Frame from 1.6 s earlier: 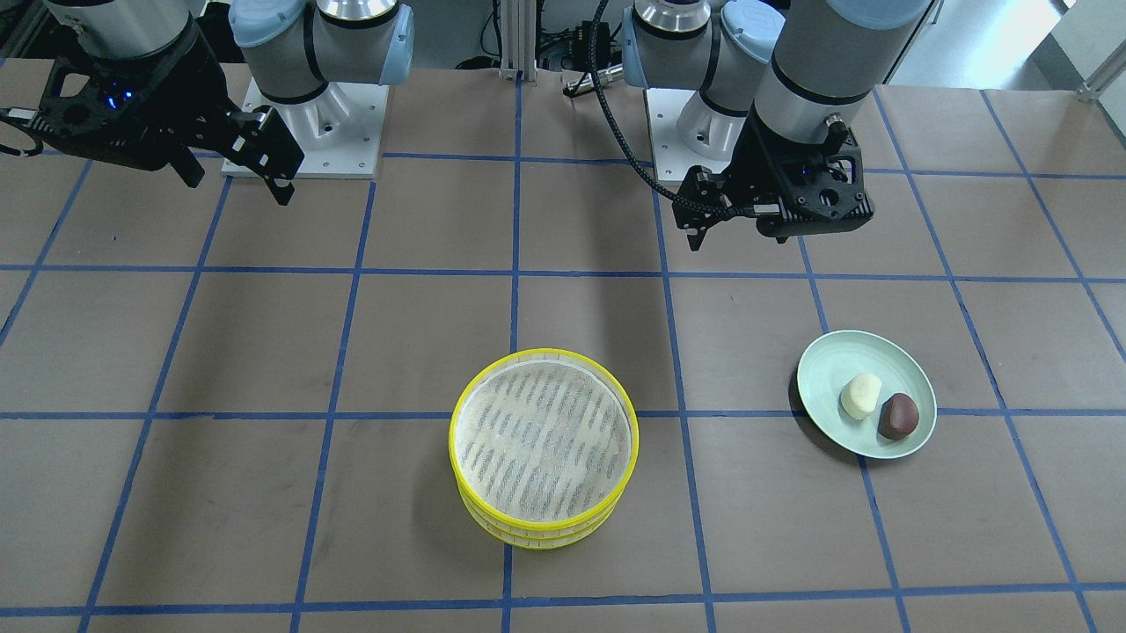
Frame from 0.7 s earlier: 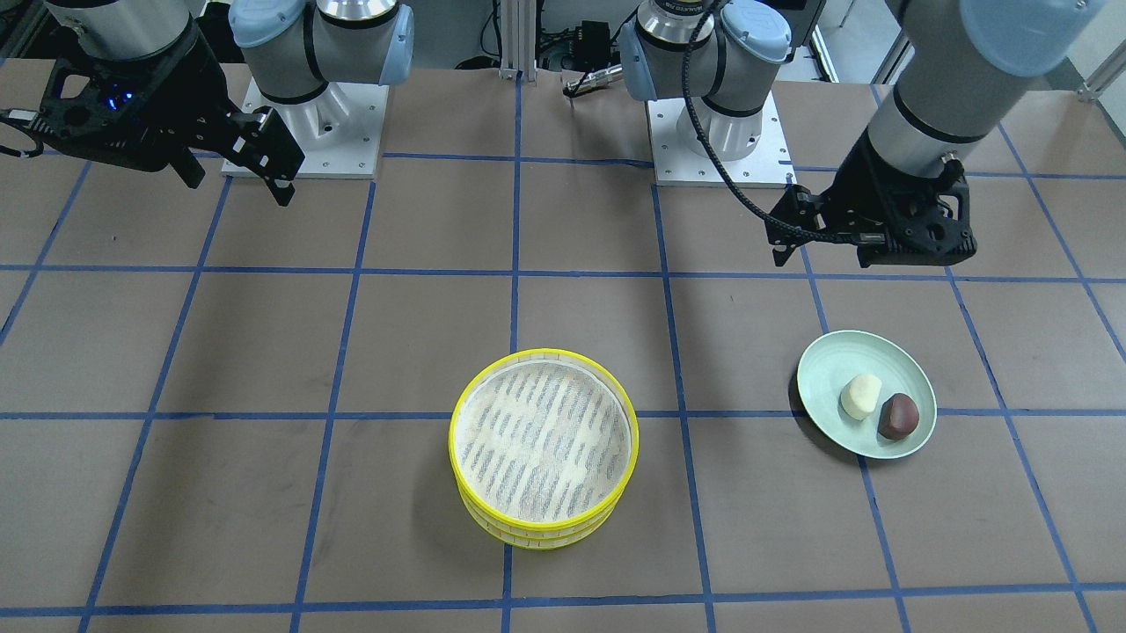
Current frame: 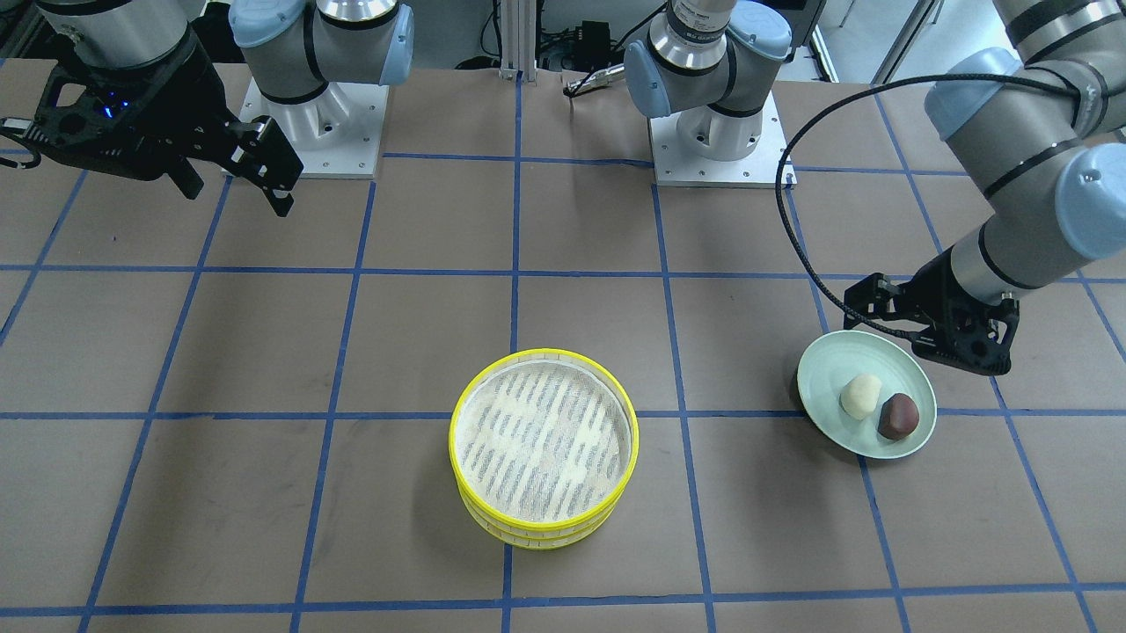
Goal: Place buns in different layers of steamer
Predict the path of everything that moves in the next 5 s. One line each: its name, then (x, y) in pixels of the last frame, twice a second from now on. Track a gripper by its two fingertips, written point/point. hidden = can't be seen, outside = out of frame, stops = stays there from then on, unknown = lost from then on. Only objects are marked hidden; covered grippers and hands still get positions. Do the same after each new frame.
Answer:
white bun: (860, 396) hidden hidden hidden hidden hidden (877, 413) (843, 404) (809, 396) (742, 404) (648, 426)
yellow steamer layer with white liner: (544, 441) (544, 441) (544, 441) (544, 441) (544, 441) (544, 441) (541, 434) (534, 409) (526, 384) (474, 354) (385, 319)
robot's left gripper: (912, 339)/(847, 322) (901, 392)/(842, 372) (886, 402)/(832, 384) (883, 397)/(834, 380) (877, 396)/(836, 382) (877, 395)/(867, 392) (891, 403)/(883, 402) (851, 389)/(846, 388) (810, 381)/(804, 381) (744, 376)/(739, 376) (648, 401)/(643, 401)
robot's right gripper: (286, 212)/(201, 194) (279, 258)/(195, 237) (287, 284)/(203, 260) (407, 357)/(328, 333) (489, 409)/(416, 395) (491, 427)/(425, 420) (483, 432)/(437, 428) (462, 426)/(456, 426) (449, 390)/(442, 389) (370, 342)/(363, 342) (265, 301)/(257, 301)

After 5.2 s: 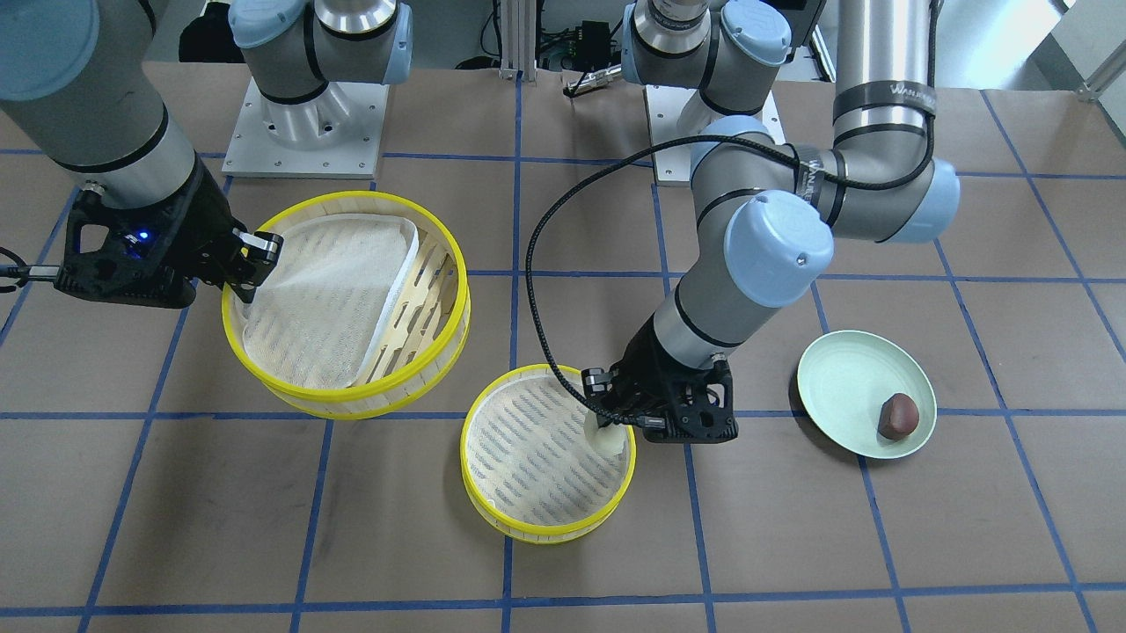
white bun: (607, 436) (559, 457) (530, 456) (535, 427) (547, 399) hidden hidden hidden hidden hidden hidden
yellow steamer layer with white liner: (347, 304) (343, 302) (343, 302) (343, 302) (362, 315) (429, 360) (497, 406) (546, 437) stops
robot's left gripper: (606, 421)/(602, 421) (559, 441)/(553, 441) (571, 434)/(531, 434) (595, 424)/(527, 423) (685, 405)/(613, 406) (812, 376)/(740, 374) (904, 360)/(834, 353) (939, 356)/(874, 343) (953, 392)/(889, 377) (942, 418)/(881, 402) (927, 424)/(869, 409)
robot's right gripper: (250, 294)/(242, 294) (247, 292)/(239, 291) (247, 292)/(240, 291) (247, 293)/(240, 292) (250, 297)/(242, 296) (312, 354)/(305, 353) (425, 409)/(419, 408) (461, 423)/(455, 422) stops

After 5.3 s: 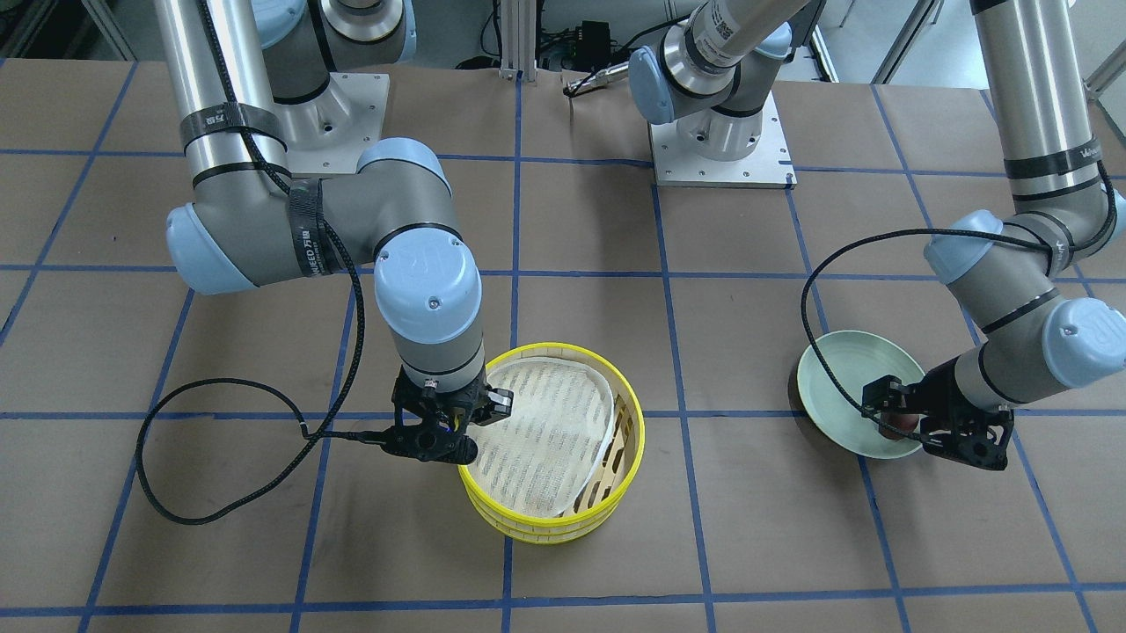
brown bun: (899, 417) (898, 418) (890, 413) (876, 403) (800, 396) (706, 390) (627, 390) (586, 408) (548, 426) (567, 429) (586, 433)
robot's left gripper: (919, 426)/(864, 411) (909, 425)/(873, 415) (908, 423)/(896, 421) (889, 407)/(881, 406) (825, 383)/(818, 383) (716, 377)/(708, 379) (621, 396)/(613, 397) (570, 424)/(563, 425) (582, 423)/(545, 428) (597, 417)/(537, 424) (609, 410)/(546, 417)
robot's right gripper: (461, 426)/(455, 425) (463, 427)/(457, 426) (469, 427)/(452, 425) (485, 425)/(432, 417) (436, 393)/(357, 377) (312, 264)/(226, 246) (297, 230)/(212, 214) (298, 230)/(213, 215) (296, 231)/(211, 216) (296, 233)/(211, 218) (296, 240)/(211, 225)

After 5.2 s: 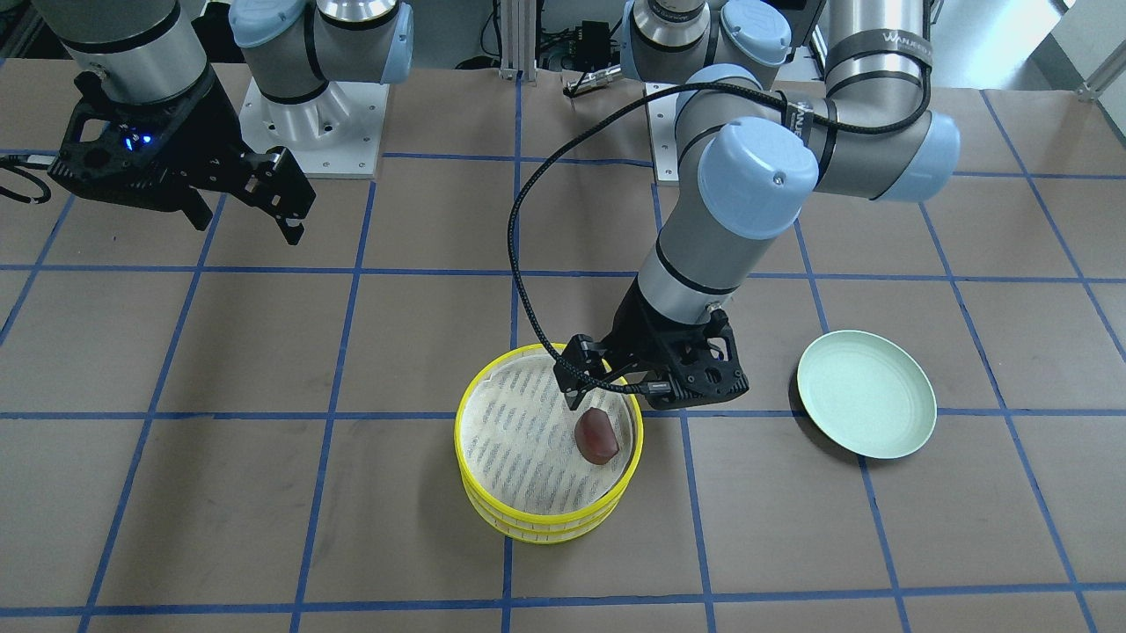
robot's left gripper: (640, 394)/(572, 404) (721, 352)/(645, 361) (798, 327)/(722, 339) (831, 296)/(755, 311) (844, 286)/(766, 304) (820, 281)/(741, 296) (813, 283)/(734, 297) stops

